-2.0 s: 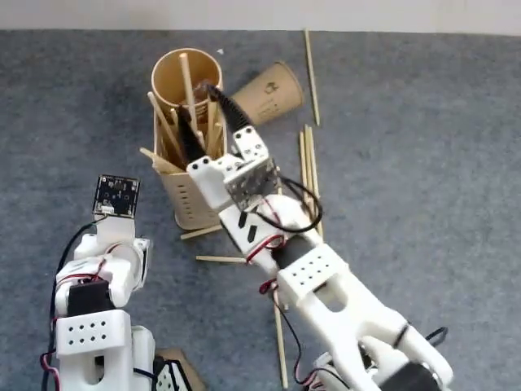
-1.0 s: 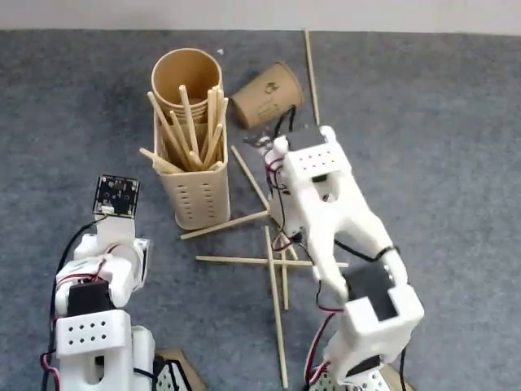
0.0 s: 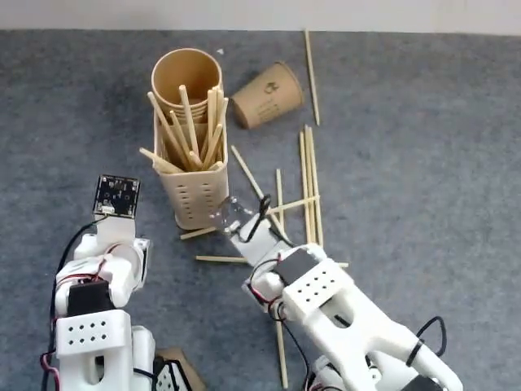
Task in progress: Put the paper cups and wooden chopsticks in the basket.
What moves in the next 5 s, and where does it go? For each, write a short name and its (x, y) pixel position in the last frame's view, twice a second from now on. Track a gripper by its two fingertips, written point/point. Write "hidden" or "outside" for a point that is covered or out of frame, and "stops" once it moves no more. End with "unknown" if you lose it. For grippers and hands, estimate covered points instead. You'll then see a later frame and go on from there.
beige perforated basket: (192, 163) (192, 163) (192, 163) (192, 163) (192, 163) (193, 159) (193, 152) (195, 127) (196, 107) stops
stack of paper cups: (187, 90) (187, 90) (187, 90) (187, 90) (187, 90) (186, 86) (184, 80) (173, 62) (169, 49) stops
wooden chopstick: (194, 145) (194, 145) (194, 145) (194, 145) (194, 145) (195, 144) (196, 142) (211, 125) (226, 104) (223, 106) hidden
wooden chopstick: (276, 307) (298, 271) (321, 236) (320, 232) hidden hidden hidden hidden (338, 130) (313, 87) (218, 47)
wooden chopstick: (272, 261) (275, 257) (277, 252) (274, 251) (273, 251) (272, 238) (272, 216) (334, 159) (473, 83) (482, 60) (482, 60)
wooden chopstick: (250, 218) (254, 215) (257, 213) (259, 213) (257, 214) (255, 211) (253, 205) (249, 200) stops
wooden chopstick: (265, 203) (268, 201) (272, 199) (274, 199) (274, 199) (273, 195) (272, 188) (271, 180) (272, 177) (272, 177) hidden
wooden chopstick: (306, 195) (306, 193) (306, 190) (306, 189) (305, 189) (306, 186) (306, 181) stops
wooden chopstick: (310, 187) (311, 187) (311, 187) (311, 187) (311, 187) (311, 184) (312, 178) stops
right gripper: (265, 292)/(285, 277) (289, 255)/(304, 246) (313, 218)/(324, 215) (311, 210)/(319, 208) (297, 237)/(306, 234) (297, 245)/(306, 241) (311, 230)/(319, 227) (331, 198)/(339, 195) (338, 143)/(347, 140) (309, 93)/(319, 91) (206, 30)/(219, 26)

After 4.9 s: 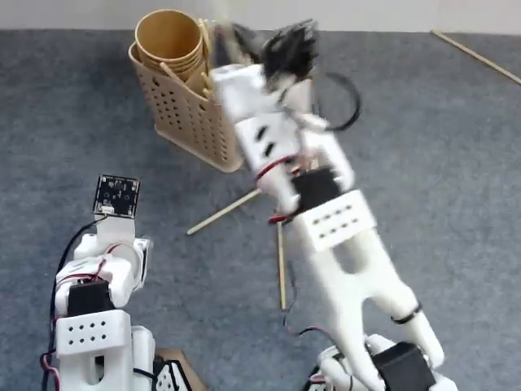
beige perforated basket: (196, 107) (196, 107) (196, 107) (196, 107) (196, 107) (196, 107) (196, 107) (180, 121) (164, 135) (164, 140) (152, 138)
stack of paper cups: (170, 48) (170, 48) (170, 48) (170, 48) (170, 48) (170, 48) (170, 48) (158, 56) (147, 64) (148, 70) (142, 67)
wooden chopstick: hidden (223, 106) (223, 106) hidden (225, 104) (225, 104) (225, 104) (199, 119) (173, 134) (169, 138) (164, 145)
wooden chopstick: (232, 45) (164, 57) (158, 47) (177, 184) (173, 237) stops
left gripper: (118, 265)/(130, 265) (118, 265)/(130, 265) (118, 265)/(130, 265) (118, 265)/(130, 265) (106, 204)/(121, 204) (134, 86)/(161, 73) (142, 96)/(169, 81) (131, 104)/(152, 96) (121, 112)/(134, 111) (122, 116)/(135, 117) (96, 104)/(124, 103)
right gripper: (220, 26)/(233, 23) (152, 44)/(164, 40) (155, 46)/(188, 27) (142, 11)/(160, 0) (277, 122)/(297, 112) (309, 243)/(326, 238) (312, 235)/(326, 231) stops

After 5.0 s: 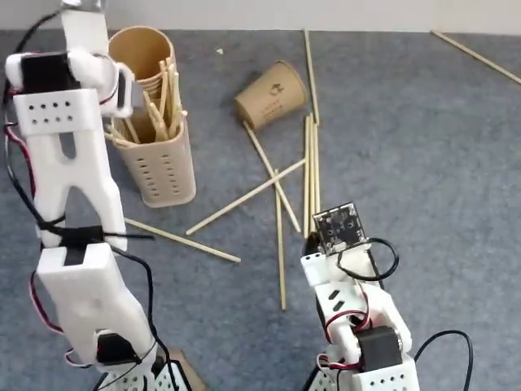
wooden chopstick: (313, 174) (313, 174) (313, 174) (313, 174) (315, 176) (322, 139) (319, 29) (179, 37) (151, 53) (157, 62) (160, 65)
wooden chopstick: (317, 186) (317, 186) (317, 186) (317, 186) (319, 186) (326, 148) (322, 34) (182, 42) (155, 59) (164, 66) (168, 69)
left gripper: (96, 104)/(124, 103) outside (57, 248)/(77, 248) (92, 269)/(108, 269) (97, 272)/(112, 272) stops
right gripper: (312, 235)/(326, 231) (315, 236)/(329, 232) (314, 228)/(336, 224) (310, 210)/(332, 205) (314, 205)/(327, 203) (322, 170)/(333, 167) (309, 20)/(326, 20) (170, 38)/(186, 38) (147, 72)/(162, 67) (184, 88)/(215, 82) (245, 162)/(279, 155)

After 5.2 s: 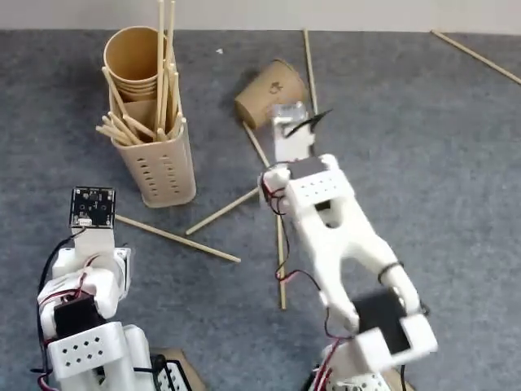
brown paper cup: (271, 94) (271, 94) (271, 94) (271, 94) (291, 75) (340, 42) (375, 55) (388, 62) (386, 61) (383, 59) (379, 57)
wooden chopstick: (247, 197) (247, 197) (247, 197) (247, 197) (240, 192) (225, 182) stops
wooden chopstick: (272, 177) (274, 176) (276, 175) (280, 173) (280, 135) (254, 59) (162, 53) (116, 71) (69, 99) (26, 254) hidden
wooden chopstick: (280, 239) (290, 240) (299, 240) (307, 239) (308, 237) (301, 236) stops
wooden chopstick: (303, 171) (304, 171) (305, 171) (304, 172) (294, 136) (256, 61) (163, 56) (118, 74) (73, 104) (100, 139) (108, 191)
wooden chopstick: (160, 65) (160, 65) (160, 65) (160, 65) (160, 65) (160, 65) (160, 65) (159, 69) (158, 88) (157, 105) (156, 122)
left gripper: (98, 273)/(112, 273) (98, 273)/(112, 273) (98, 273)/(112, 273) (98, 273)/(112, 273) (98, 273)/(112, 273) (98, 273)/(112, 273) (98, 273)/(112, 273) (98, 273)/(112, 273) (98, 273)/(112, 273) (90, 264)/(105, 264) (69, 240)/(85, 240)
right gripper: (275, 208)/(308, 200) (278, 210)/(309, 200) (280, 212)/(310, 200) (290, 206)/(310, 198) (288, 152)/(300, 148) (243, 52)/(259, 48) (152, 47)/(168, 46) (132, 89)/(151, 82) (127, 94)/(176, 66) (173, 123)/(205, 101) (287, 208)/(309, 197)

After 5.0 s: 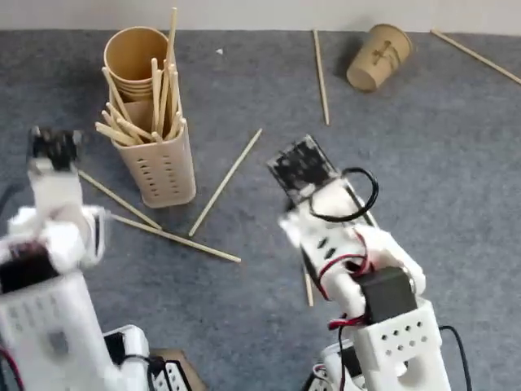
wooden chopstick: (173, 237) (172, 237) (171, 236) (169, 235) (170, 236) (170, 236) (170, 236) (170, 236) (154, 272) (114, 360) hidden
wooden chopstick: hidden hidden hidden (49, 250) (72, 124) (104, 53) (131, 69) (128, 84) (128, 84) (128, 84) (133, 95)
wooden chopstick: (108, 191) (108, 191) (107, 191) (107, 191) (107, 191) (107, 191) (107, 191) (107, 191) (89, 187) (43, 177) (87, 108)
left gripper: (69, 240)/(85, 240) (56, 254)/(70, 256) (42, 268)/(54, 272) (40, 250)/(50, 255) (63, 125)/(74, 127) (96, 54)/(108, 54) (74, 76)/(90, 75) (20, 129)/(38, 121) (38, 162)/(57, 151) (12, 145)/(20, 140) (68, 77)/(77, 74)
right gripper: (287, 208)/(309, 197) (297, 233)/(316, 224) (307, 258)/(323, 251) (313, 273)/(327, 267) stops

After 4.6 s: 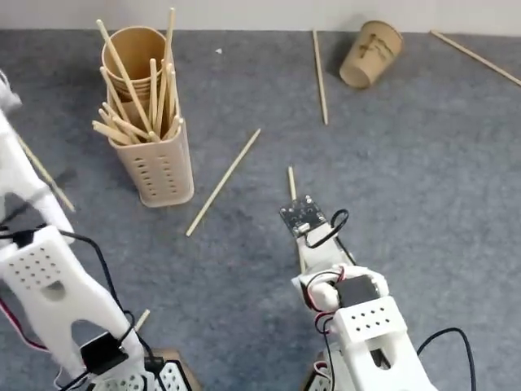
wooden chopstick: (128, 84) (134, 97) (138, 106) stops
wooden chopstick: (299, 236) (299, 236) (299, 236) (299, 236) (299, 236) (299, 236) (299, 236) (298, 236) (287, 226) (235, 166) (183, 107)
wooden chopstick: (34, 160) (95, 100) (137, 62) (142, 66) (146, 69) stops
left gripper: (4, 129)/(11, 124) (78, 69)/(87, 67) (121, 32)/(134, 32) (102, 42)/(125, 42) (84, 56)/(116, 56) (64, 90)/(91, 89) (33, 168)/(62, 159) (14, 245)/(44, 231) (27, 251)/(56, 242) (19, 250)/(45, 241) (10, 249)/(34, 240)
right gripper: (313, 273)/(327, 267) (313, 273)/(327, 267) (313, 273)/(327, 267) (313, 273)/(327, 267) (316, 273)/(330, 268) (329, 275)/(346, 271) (309, 264)/(330, 258) (290, 252)/(312, 244) (285, 236)/(296, 232) (221, 169)/(243, 160) (157, 103)/(190, 88)

